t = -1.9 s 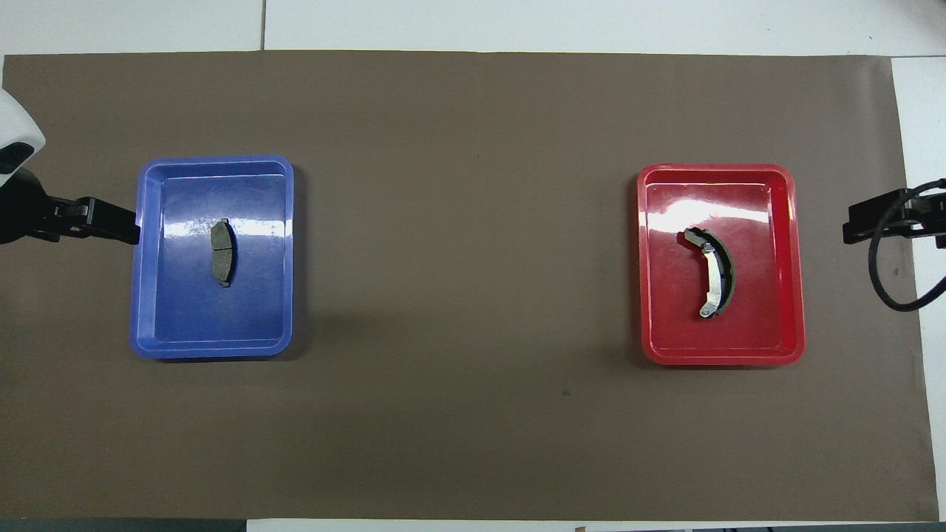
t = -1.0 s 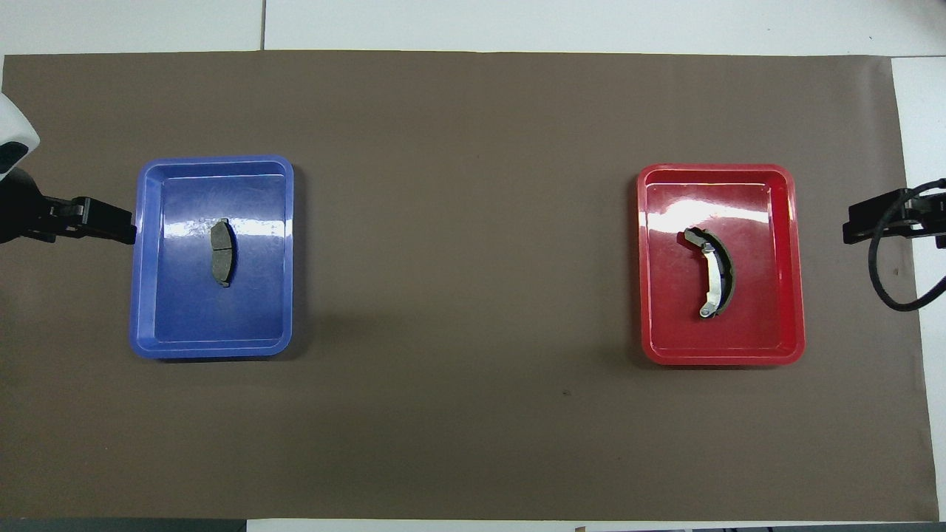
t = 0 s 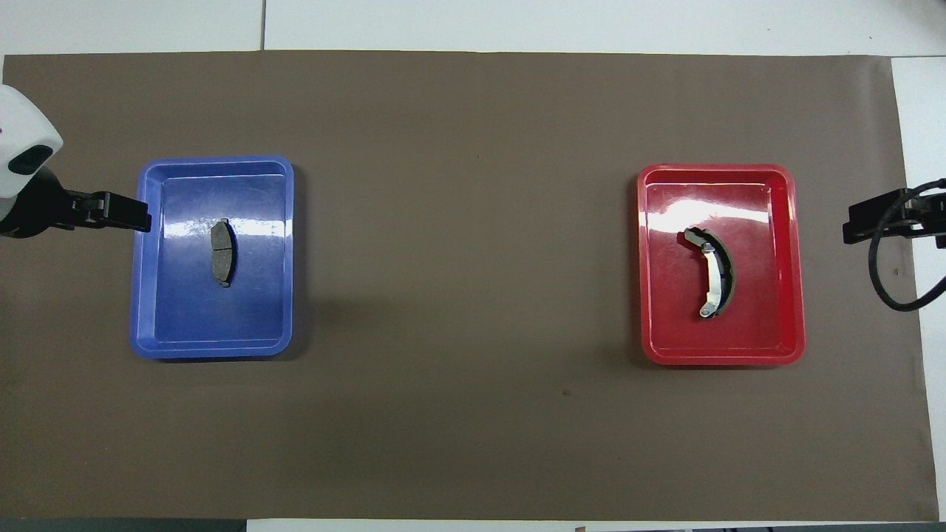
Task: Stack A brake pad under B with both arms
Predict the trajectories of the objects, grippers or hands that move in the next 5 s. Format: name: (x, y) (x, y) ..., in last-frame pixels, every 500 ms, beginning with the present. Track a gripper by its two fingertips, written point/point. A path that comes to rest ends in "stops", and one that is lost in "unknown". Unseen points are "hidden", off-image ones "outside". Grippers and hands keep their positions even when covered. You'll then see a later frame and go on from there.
small dark brake pad: (222, 253) (222, 253) (222, 253) (222, 253) (222, 253) (222, 253) (226, 241) (313, 229) hidden hidden hidden
robot's left gripper: (136, 220)/(64, 219) (186, 215)/(127, 215) (227, 222)/(178, 222) (237, 249)/(190, 250) (239, 255)/(192, 255) (239, 261)/(197, 261) (230, 252)/(209, 252) (312, 231)/(289, 226) (427, 268)/(405, 264) (445, 286)/(425, 281) (465, 300)/(441, 293)
robot's right gripper: (940, 237)/(852, 233) (941, 237)/(852, 233) (941, 237)/(852, 233) (941, 238)/(853, 233) (941, 238)/(853, 233) (941, 238)/(853, 233) (941, 238)/(853, 233) (941, 238)/(853, 234) (902, 224)/(821, 221) (795, 230)/(734, 227) (750, 257)/(697, 257)

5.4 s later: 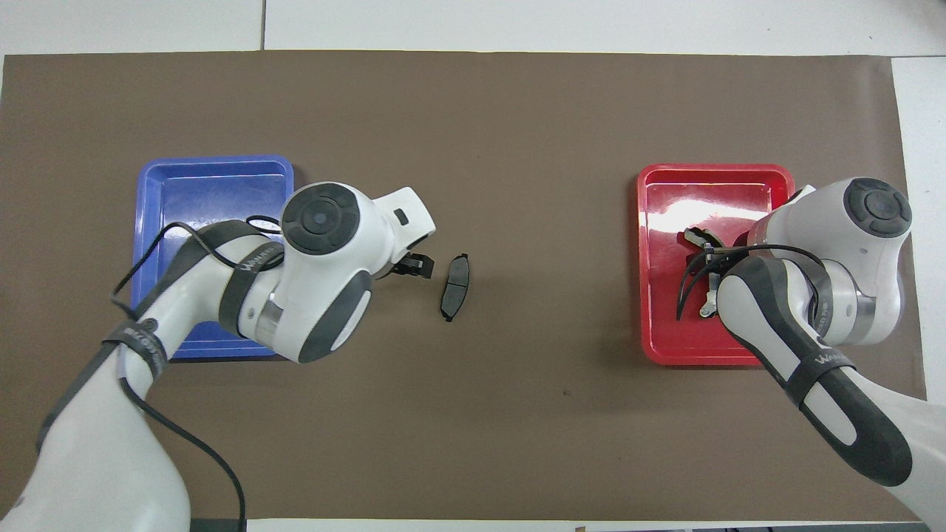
curved silver and black brake shoe: (712, 272) (712, 272) (707, 272) (645, 247) (609, 232) hidden hidden hidden hidden hidden (463, 279)
robot's left gripper: (414, 263)/(361, 252) (247, 227)/(188, 216) (142, 236)/(76, 224) (105, 265)/(35, 254) (104, 263)/(33, 252) (105, 248)/(31, 244) (102, 241)/(26, 240) stops
robot's right gripper: (746, 269)/(695, 269) (732, 272)/(702, 273) (728, 275)/(705, 276) (701, 240)/(675, 241) (572, 241)/(546, 235) (497, 259)/(473, 253) (481, 281)/(458, 276) (485, 287)/(462, 282) (484, 286)/(461, 281) (487, 286)/(448, 278) (534, 247)/(479, 230)

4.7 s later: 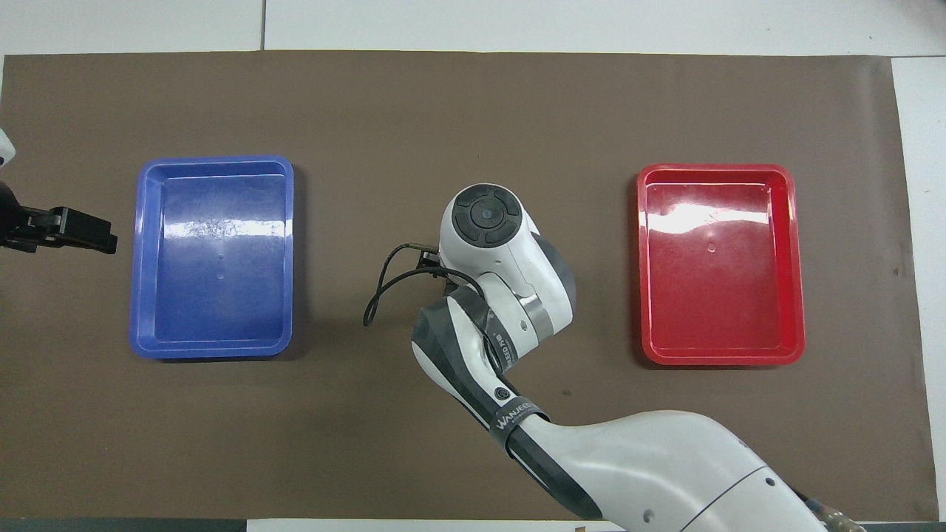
robot's right gripper: (491, 283)/(440, 271) (617, 210)/(555, 195) (783, 181)/(711, 172) (882, 218)/(801, 207) (904, 244)/(820, 230) (914, 248)/(828, 234) (901, 247)/(816, 235) (909, 245)/(822, 232) (921, 243)/(833, 234) (931, 244)/(842, 237) (931, 244)/(842, 237)

